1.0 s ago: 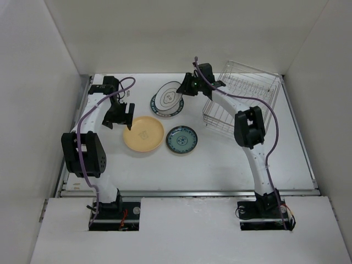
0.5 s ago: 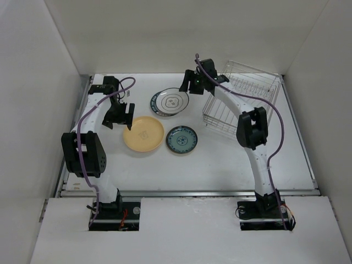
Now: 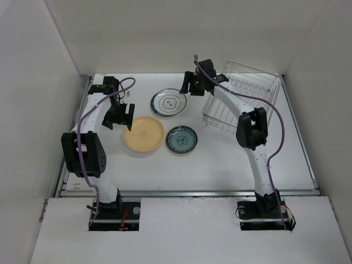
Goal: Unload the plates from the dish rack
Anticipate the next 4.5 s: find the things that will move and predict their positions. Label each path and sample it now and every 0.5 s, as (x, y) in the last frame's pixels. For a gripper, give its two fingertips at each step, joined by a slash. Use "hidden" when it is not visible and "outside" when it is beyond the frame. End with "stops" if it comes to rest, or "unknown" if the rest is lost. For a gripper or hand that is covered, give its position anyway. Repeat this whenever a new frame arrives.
wire dish rack: (243, 99) (243, 99) (245, 100) (252, 101) (258, 101) stops
robot's left gripper: (113, 129)/(130, 129) (113, 129)/(130, 130) (114, 130)/(131, 131) (114, 130)/(131, 131) (114, 130)/(131, 131) (114, 131)/(131, 131) (100, 126)/(120, 125) (69, 121)/(93, 115) stops
robot's right gripper: (180, 93)/(190, 94) (176, 101)/(185, 103) (186, 111)/(196, 113) (195, 119)/(205, 121) (205, 120)/(216, 122) (210, 117)/(221, 119) (238, 88)/(257, 92) (297, 103)/(317, 118) (295, 108)/(317, 123) (293, 109)/(315, 123)

